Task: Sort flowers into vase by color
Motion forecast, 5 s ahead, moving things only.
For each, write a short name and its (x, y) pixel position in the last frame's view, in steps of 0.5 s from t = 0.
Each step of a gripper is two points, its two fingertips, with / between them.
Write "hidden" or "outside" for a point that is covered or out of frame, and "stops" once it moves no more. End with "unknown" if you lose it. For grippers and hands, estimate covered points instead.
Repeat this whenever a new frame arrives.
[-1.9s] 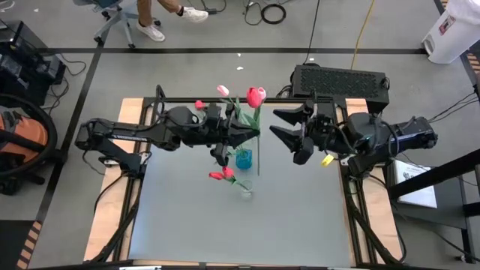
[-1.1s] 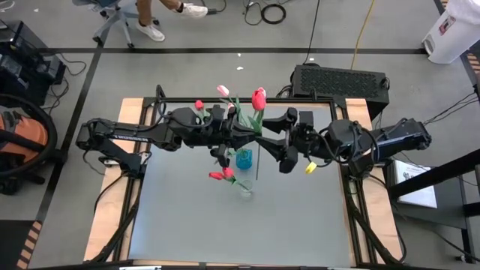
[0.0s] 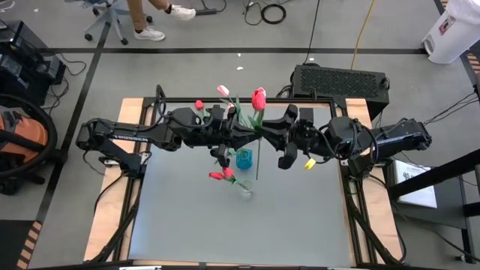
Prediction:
red tulip with green stem: (258, 130) (258, 130) (257, 129) (273, 124) (288, 119) (288, 125) (260, 137) (268, 140) (283, 140) (277, 144) (265, 149)
robot's left gripper: (260, 134)/(260, 134) (260, 134)/(260, 135) (260, 133)/(260, 136) (246, 124)/(245, 128) (217, 108)/(217, 111) (183, 99)/(184, 102) (171, 96)/(172, 99) (172, 96)/(173, 100) (173, 97)/(174, 101) (175, 98)/(176, 101) (178, 99)/(179, 102)
robot's right gripper: (256, 126)/(257, 122) (257, 124)/(257, 124) (257, 124)/(257, 124) (269, 116)/(269, 116) (284, 116)/(284, 116) (288, 121)/(288, 121) (257, 134)/(257, 134) (253, 142)/(253, 142) (281, 136)/(281, 136) (277, 142)/(277, 142) (264, 145)/(264, 145)

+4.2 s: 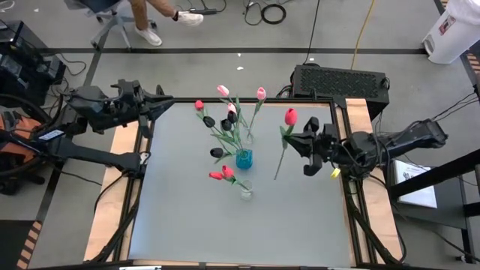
red tulip with green stem: (285, 141) (272, 146) (261, 151) (253, 156) (246, 160) (243, 164) (238, 171) (235, 175) stops
robot's left gripper: (173, 97)/(174, 101) (177, 98)/(178, 102) (178, 99)/(180, 102) (178, 99)/(180, 102) (178, 99)/(180, 102) (179, 99)/(180, 102) (179, 100)/(180, 103) (173, 95)/(176, 97) (166, 97)/(168, 97) (173, 104)/(175, 103) (167, 108)/(170, 107)
robot's right gripper: (284, 136)/(284, 136) (271, 144)/(271, 144) (258, 148)/(258, 148) (251, 148)/(251, 148) (243, 156)/(243, 156) (240, 160)/(240, 160) (239, 164)/(240, 157) (245, 163)/(247, 151) (257, 155)/(259, 143) (267, 147)/(269, 136) (268, 148)/(269, 136)

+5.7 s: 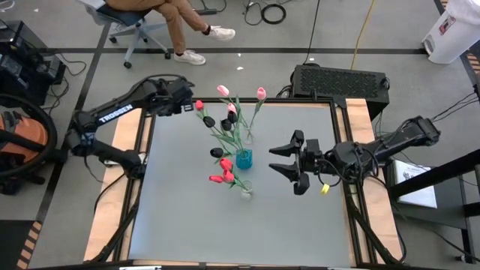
robot's left gripper: (170, 109)/(174, 109) (176, 115)/(184, 113) (185, 112)/(192, 110) (194, 116)/(200, 113) (201, 118)/(206, 115) (202, 119)/(208, 116) (202, 117)/(207, 114) (203, 121)/(209, 118) stops
robot's right gripper: (269, 164)/(269, 151) (276, 176)/(274, 162) (285, 165)/(283, 151) (285, 153)/(287, 141) (285, 151)/(288, 138) stops

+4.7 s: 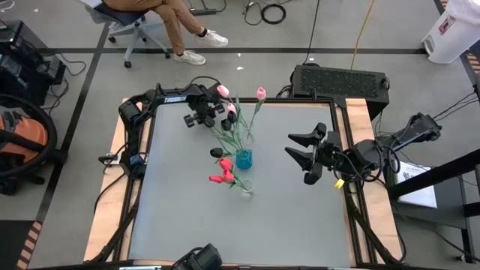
red tulip with green stem: (217, 128) (217, 129) (215, 129) (211, 126) (200, 115) (187, 103) (174, 90) (165, 75) (162, 66) (168, 67) (175, 71)
robot's left gripper: (205, 122)/(208, 120) (206, 121)/(207, 121) (205, 122)/(206, 121) (203, 118)/(203, 118) (195, 107)/(195, 107) (184, 92)/(184, 92) (171, 80)/(171, 80) (160, 68)/(160, 68) (161, 64)/(161, 64) (158, 59)/(158, 59) (170, 67)/(170, 67)

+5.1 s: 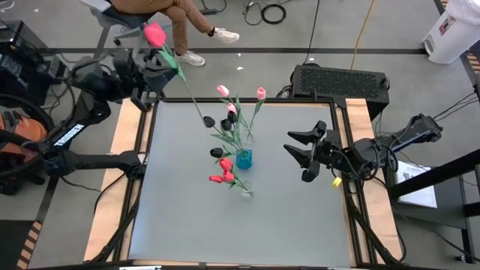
red tulip with green stem: (177, 71) (198, 81) (220, 90) (235, 105) (250, 121) (264, 134) (268, 141) stops
robot's left gripper: (176, 69)/(176, 69) (201, 78)/(201, 78) (219, 91)/(219, 91) (241, 110)/(241, 110) (255, 123)/(255, 123) (264, 134)/(264, 134) (268, 139)/(268, 139) stops
robot's right gripper: (284, 145)/(288, 134) (284, 144)/(288, 133) (285, 145)/(287, 134) (284, 149)/(286, 138) (285, 151)/(285, 140) (284, 151)/(285, 140) (277, 154)/(278, 143) (271, 155)/(272, 142) (266, 151)/(267, 140) (265, 149)/(266, 144) (266, 147)/(266, 146)

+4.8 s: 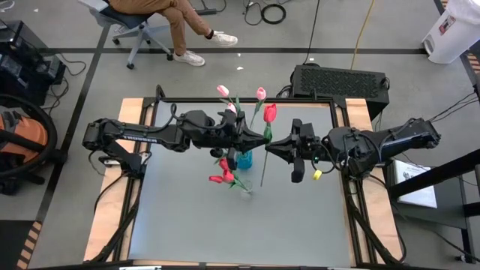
red tulip with green stem: (267, 141) (267, 140) (271, 139) (276, 137) (274, 138) (262, 145) (249, 151) (240, 158) (235, 165) (237, 169) (239, 173)
robot's left gripper: (268, 140)/(268, 140) (268, 139)/(268, 140) (266, 135)/(265, 140) (251, 118)/(251, 123) (230, 98)/(231, 103) (221, 93)/(223, 97) (220, 92)/(222, 96) (220, 95)/(221, 99) stops
robot's right gripper: (266, 147)/(266, 146) (266, 146)/(266, 146) (268, 145)/(268, 145) (279, 139)/(279, 139) (269, 146)/(269, 146) (249, 155)/(249, 155) (247, 153)/(247, 153) (241, 159)/(241, 159) (237, 165)/(237, 165) (237, 170)/(237, 164) (243, 173)/(244, 160)

